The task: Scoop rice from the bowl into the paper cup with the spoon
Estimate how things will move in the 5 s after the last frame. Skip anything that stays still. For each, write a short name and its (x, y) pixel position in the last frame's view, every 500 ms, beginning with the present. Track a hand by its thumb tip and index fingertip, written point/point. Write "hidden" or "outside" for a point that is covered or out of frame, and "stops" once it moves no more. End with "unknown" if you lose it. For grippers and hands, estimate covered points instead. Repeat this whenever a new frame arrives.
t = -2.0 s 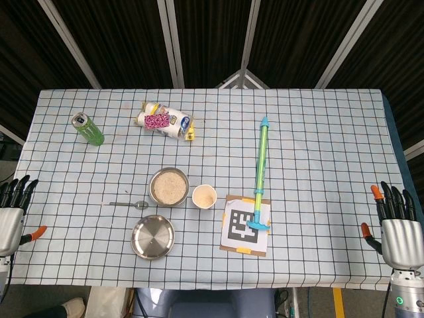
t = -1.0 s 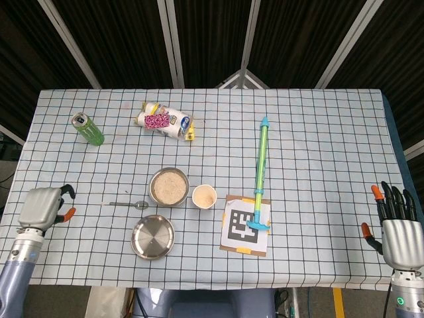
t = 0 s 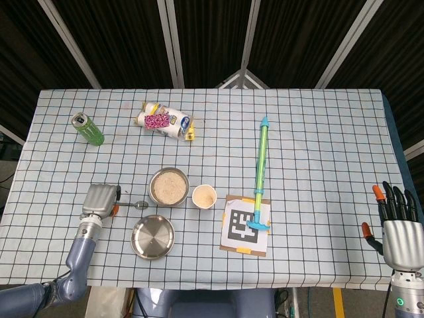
metal spoon: (131, 205) (131, 205) (131, 205) (130, 197) (132, 180) (152, 169) (158, 171) hidden hidden hidden (168, 186)
left robot hand: (117, 206)/(118, 199) (118, 206)/(118, 201) (118, 206)/(118, 201) (117, 199)/(117, 194) (117, 179)/(119, 174) (141, 167)/(145, 164) (148, 163)/(152, 159) (157, 159)/(160, 153) (158, 156)/(163, 153) (159, 162)/(163, 160) (158, 173)/(162, 170)

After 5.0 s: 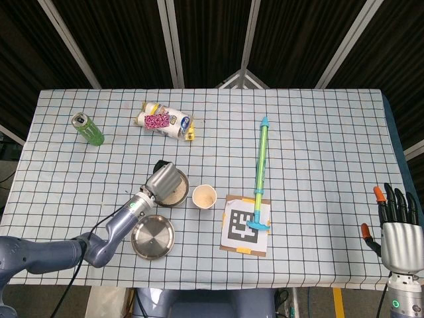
metal spoon: (168, 186) (164, 188) (162, 187) (160, 185) (157, 184) (162, 183) (181, 183) (192, 185) (195, 184) hidden hidden
left robot hand: (158, 173)/(162, 170) (153, 179)/(157, 175) (151, 181)/(155, 177) (147, 182)/(151, 176) (143, 182)/(146, 176) (146, 180)/(149, 174) (165, 178)/(169, 173) (179, 178)/(185, 173) (186, 176)/(192, 172) (188, 175)/(195, 173) (189, 174)/(196, 171)

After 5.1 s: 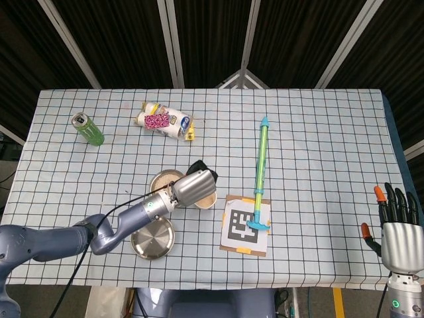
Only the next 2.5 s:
metal spoon: hidden (196, 183) (163, 205) (153, 229) stops
left robot hand: (189, 174)/(196, 171) (184, 174)/(194, 166) (147, 200)/(152, 193) (137, 225)/(142, 218) (129, 235)/(135, 219) (113, 221)/(123, 176)

